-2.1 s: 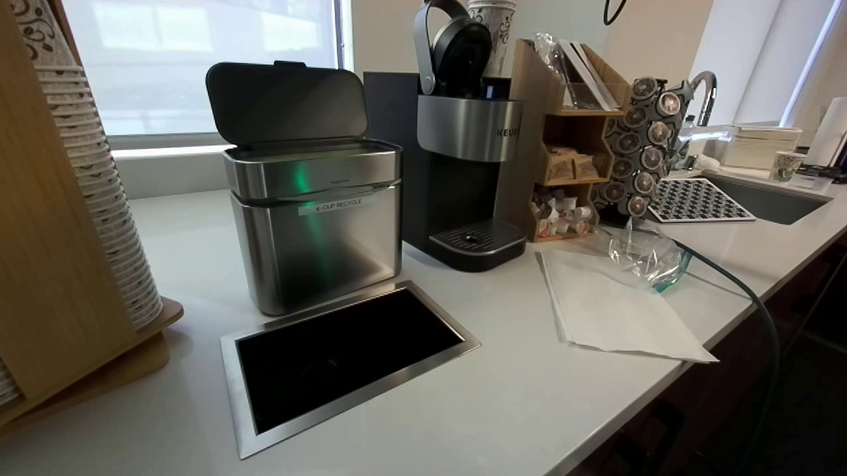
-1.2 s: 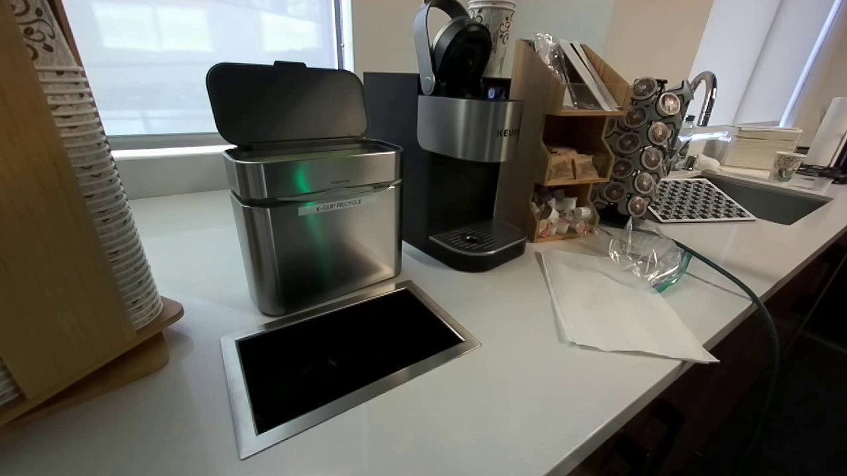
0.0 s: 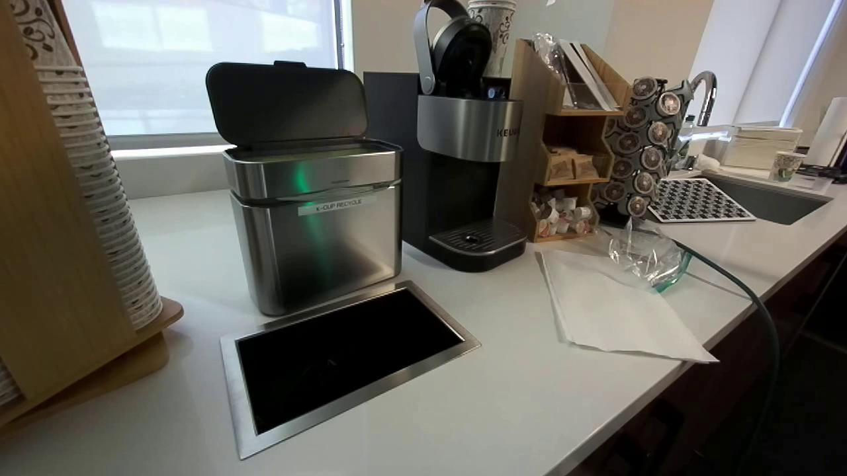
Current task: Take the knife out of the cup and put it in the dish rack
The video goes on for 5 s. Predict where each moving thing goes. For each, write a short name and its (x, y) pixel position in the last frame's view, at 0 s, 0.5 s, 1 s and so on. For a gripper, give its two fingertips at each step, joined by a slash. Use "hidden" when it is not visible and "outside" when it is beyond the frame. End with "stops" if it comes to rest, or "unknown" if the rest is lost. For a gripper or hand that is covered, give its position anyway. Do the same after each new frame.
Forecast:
white plastic knife: (551, 3) (561, 4) (570, 6) (574, 6) (581, 6) (591, 10) (595, 14) (597, 17) (594, 23) (596, 31) (597, 38)

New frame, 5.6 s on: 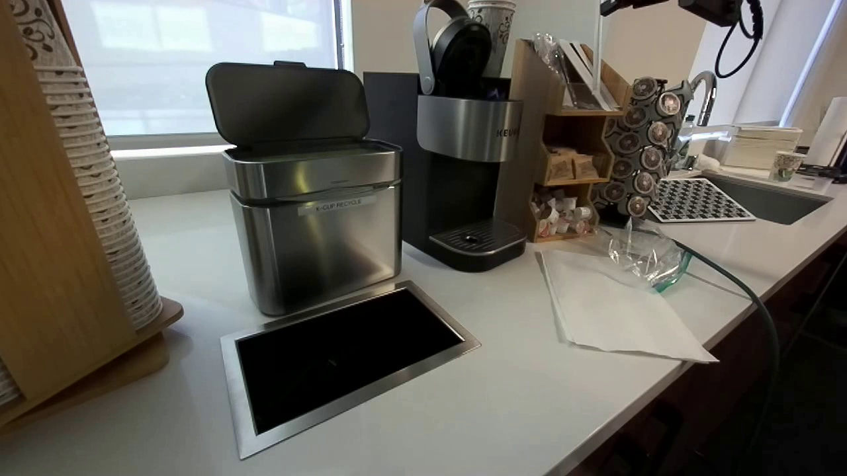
white plastic knife: (598, 46) (600, 55) (601, 59) (599, 62) (593, 68) (587, 74) stops
black robot gripper: (600, 9)/(603, 12) (600, 24)/(604, 27) (600, 30)/(604, 32) (598, 30)/(606, 34) (594, 30)/(615, 37) (589, 30)/(623, 39) (590, 30)/(623, 40) (591, 31)/(625, 39) (595, 31)/(632, 36) (598, 24)/(637, 30) (601, 19)/(641, 25)

